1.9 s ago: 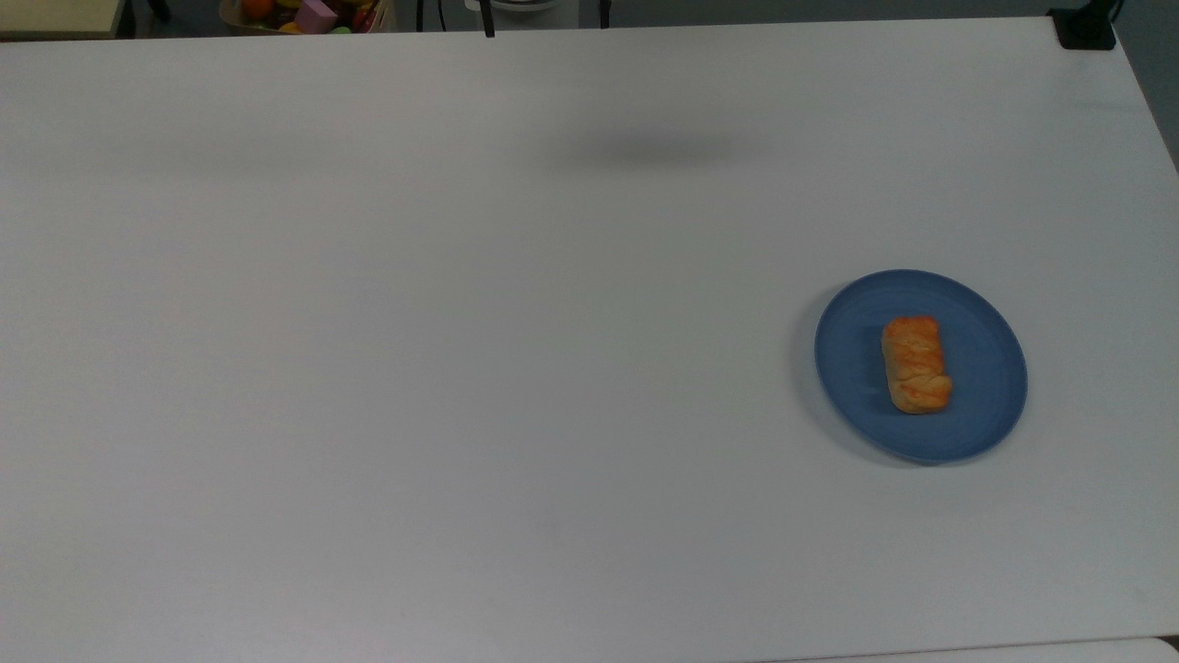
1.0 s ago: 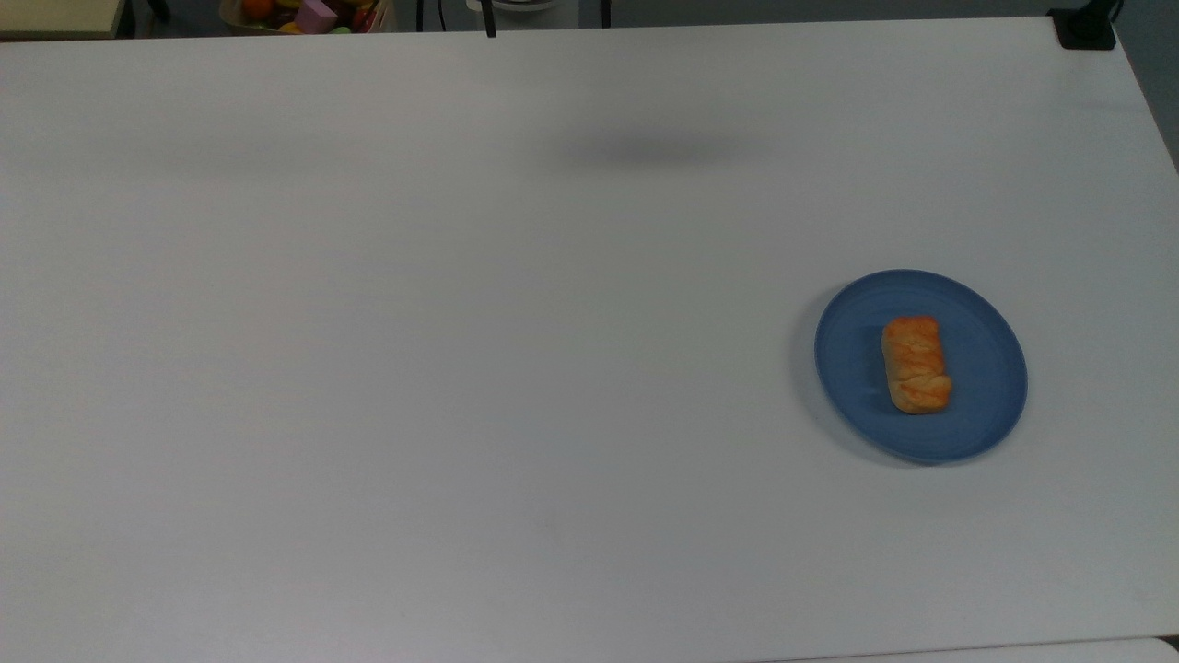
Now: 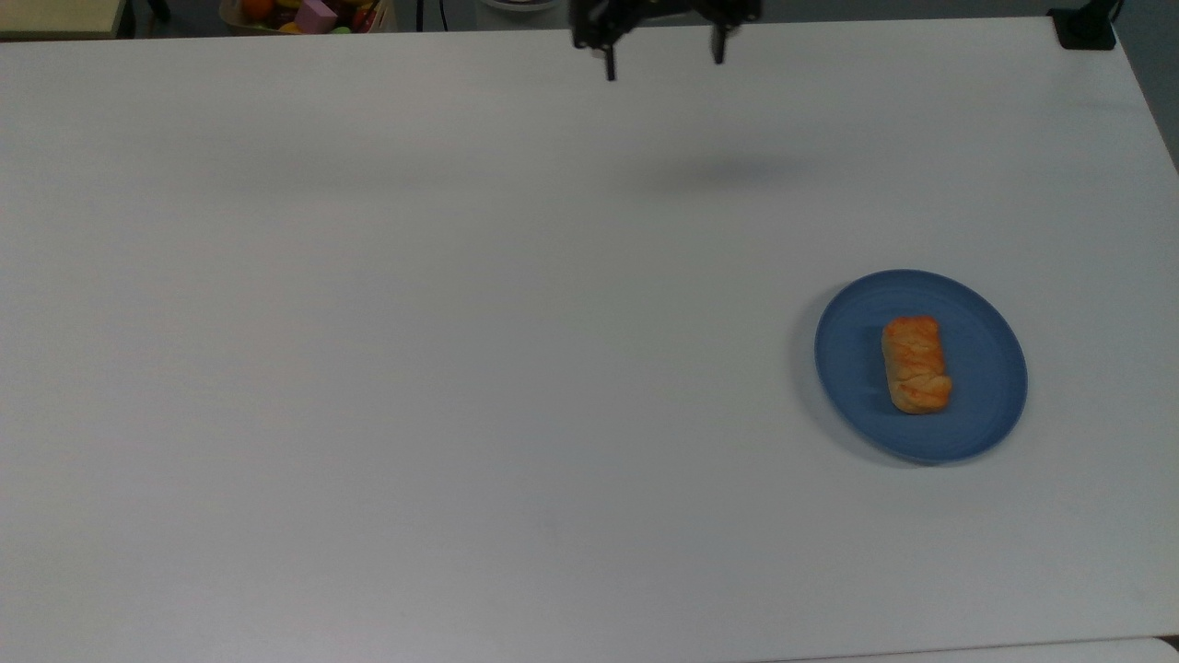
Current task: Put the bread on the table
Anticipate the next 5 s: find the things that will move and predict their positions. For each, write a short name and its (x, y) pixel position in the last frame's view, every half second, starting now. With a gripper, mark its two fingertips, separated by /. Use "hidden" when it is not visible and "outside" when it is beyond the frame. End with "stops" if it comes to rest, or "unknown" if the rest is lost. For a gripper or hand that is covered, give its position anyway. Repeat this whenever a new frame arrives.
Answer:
golden bread roll: (916, 365) (916, 365) (916, 365) (916, 365) (916, 365) (916, 365) (921, 366) (935, 356) (924, 279) (863, 196) (688, 105)
gripper: (614, 73)/(712, 59) (747, 151)/(844, 138) (834, 222)/(928, 217) (879, 311)/(972, 304) (883, 353)/(968, 351) (878, 367)/(961, 369) (892, 376)/(940, 377) (909, 365)/(953, 366) (896, 290)/(946, 292) (835, 208)/(889, 210) (667, 105)/(722, 102)

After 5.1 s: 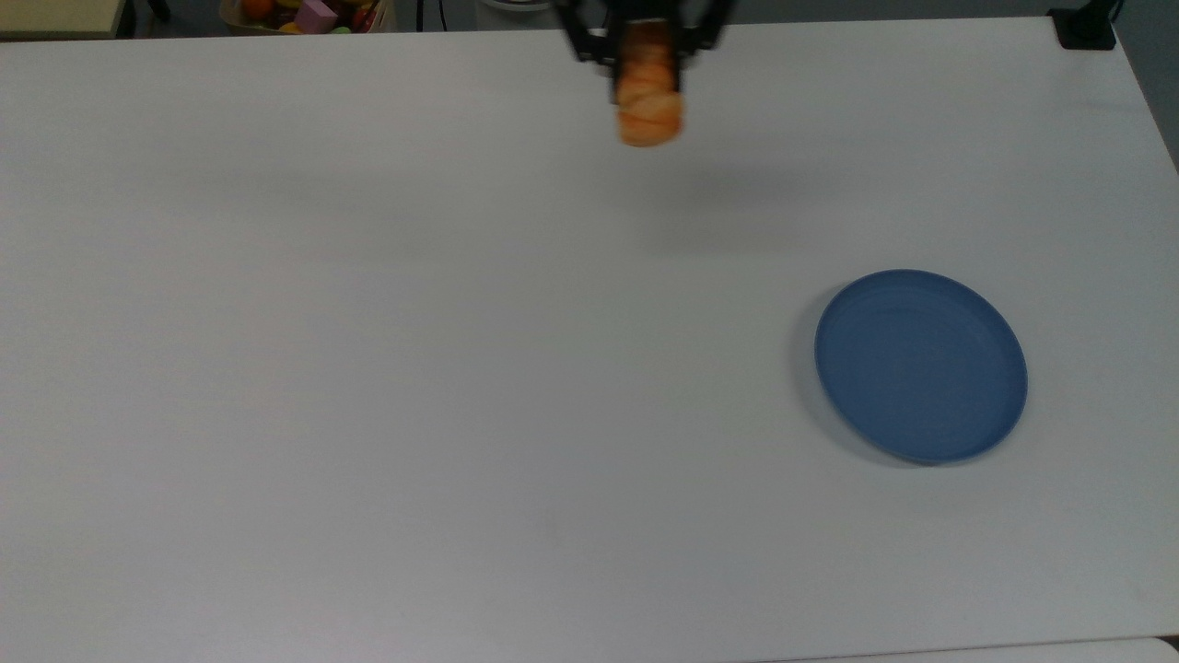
golden bread roll: (647, 85) (362, 83) (257, 80) (195, 144) (172, 181) (166, 193) stops
gripper: (618, 96)/(672, 92) (340, 91)/(391, 86) (219, 82)/(265, 74) (182, 148)/(225, 146) (141, 190)/(182, 194) (146, 200)/(191, 203) (129, 198)/(208, 202) (143, 127)/(228, 125) (261, 3)/outside outside (519, 12)/(620, 2)

